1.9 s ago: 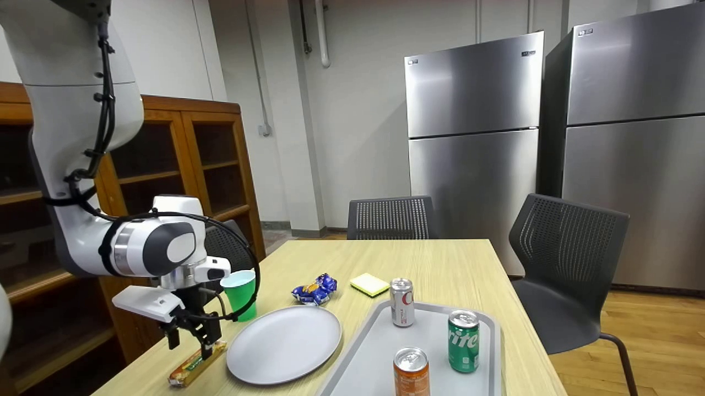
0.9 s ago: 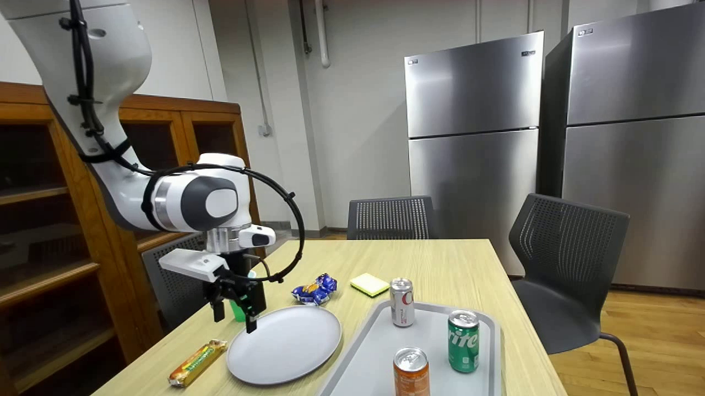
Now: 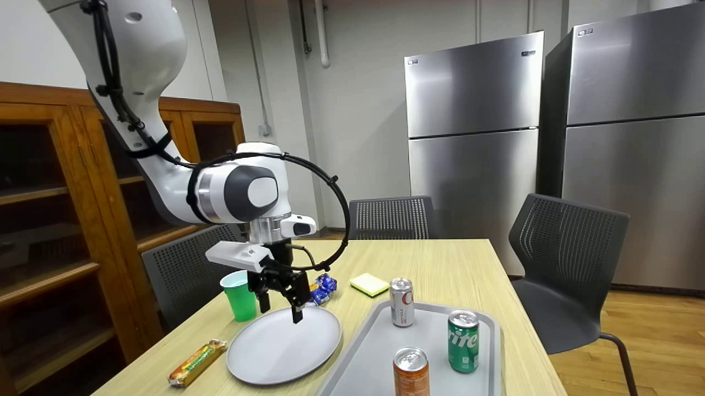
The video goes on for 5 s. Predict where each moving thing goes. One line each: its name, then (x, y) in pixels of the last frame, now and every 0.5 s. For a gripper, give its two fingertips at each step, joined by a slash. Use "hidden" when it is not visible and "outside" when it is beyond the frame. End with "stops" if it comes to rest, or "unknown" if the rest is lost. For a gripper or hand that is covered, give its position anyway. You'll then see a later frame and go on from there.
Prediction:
gripper: (298, 319)/(267, 311) (298, 319)/(267, 311) (308, 312)/(276, 306) (354, 286)/(323, 280) (382, 280)/(352, 274) (398, 282)/(369, 275) (411, 284)/(382, 278) (416, 285)/(387, 279) (421, 293)/(392, 287) (421, 296)/(392, 290) (418, 299)/(395, 294)

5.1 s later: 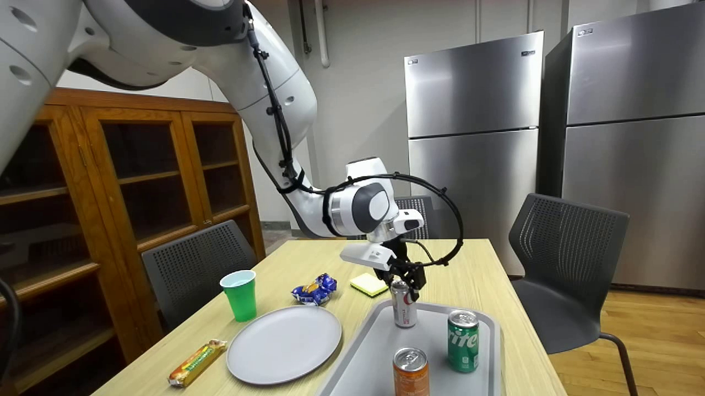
silver Diet Coke can: (404, 304) (401, 302) (384, 284) (349, 281) (313, 285) (300, 290) (292, 293) (294, 300) (297, 307) (292, 309) (286, 307)
gripper: (417, 299)/(396, 294) (414, 298)/(394, 294) (398, 279)/(378, 275) (364, 276)/(343, 273) (325, 280)/(304, 278) (312, 283)/(290, 283) (304, 284)/(281, 286) (306, 289)/(283, 292) (309, 298)/(287, 302) (306, 299)/(283, 302) (298, 297)/(275, 301)

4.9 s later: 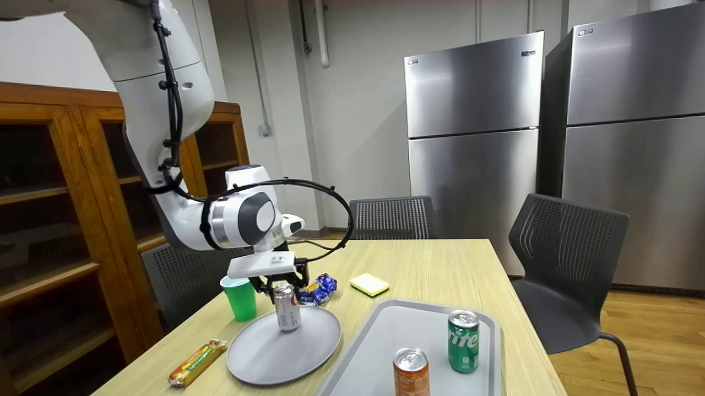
gripper: (299, 297)/(277, 301) (297, 298)/(275, 302) (302, 292)/(270, 298) (303, 278)/(270, 283) (306, 268)/(273, 272) (305, 265)/(272, 268) (313, 266)/(280, 269) (332, 264)/(299, 266) (358, 267)/(325, 267) (377, 277)/(342, 272) (411, 287)/(375, 278)

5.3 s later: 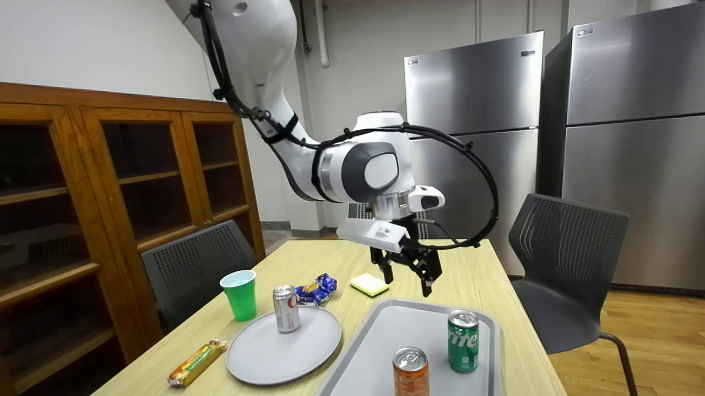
green Sprite can: (463, 341) (463, 341) (463, 341) (463, 341) (463, 341) (463, 341) (462, 340) (461, 337) (444, 321) (420, 301) (384, 299)
gripper: (427, 293)/(390, 283) (446, 299)/(408, 287) (465, 306)/(425, 291) (476, 319)/(436, 303) (480, 325)/(440, 310) (484, 330)/(444, 314) (481, 329)/(447, 316) (477, 329)/(451, 319) (466, 309)/(441, 301) (433, 291)/(410, 284) (393, 283)/(371, 279)

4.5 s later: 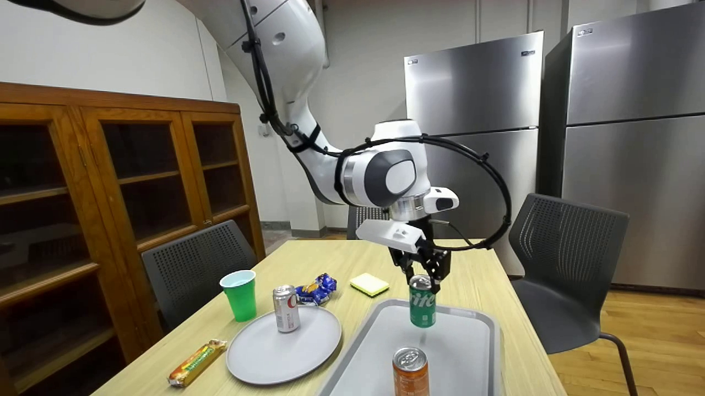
green Sprite can: (422, 301) (387, 299) (351, 297) (319, 302) (294, 313) (277, 322) (265, 327) (256, 331) (251, 334) stops
gripper: (436, 291)/(413, 285) (396, 284)/(374, 279) (362, 281)/(340, 278) (332, 287)/(309, 286) (309, 297)/(284, 298) (290, 304)/(264, 306) (277, 305)/(250, 310) (266, 307)/(240, 314) (263, 317)/(237, 323) (261, 315)/(235, 321) (264, 309)/(227, 319)

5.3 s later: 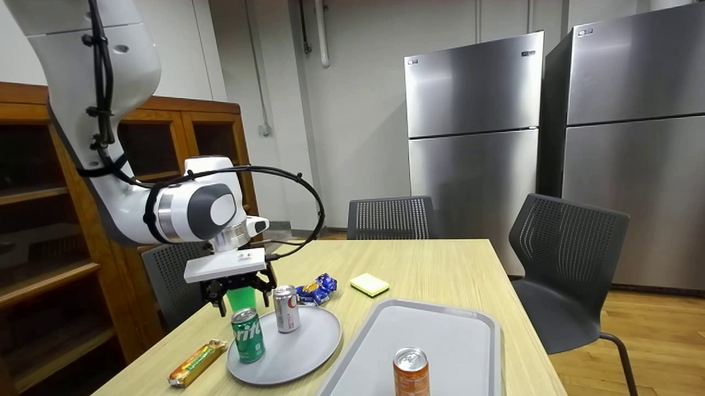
gripper: (266, 303)/(226, 314) (271, 284)/(233, 292) (284, 268)/(245, 273) (310, 262)/(271, 265) (319, 267)/(280, 269) (319, 267)/(280, 269) (319, 270)/(280, 271) (327, 280)/(287, 278) (346, 287)/(305, 282) (370, 302)/(327, 292) (396, 314)/(351, 301)

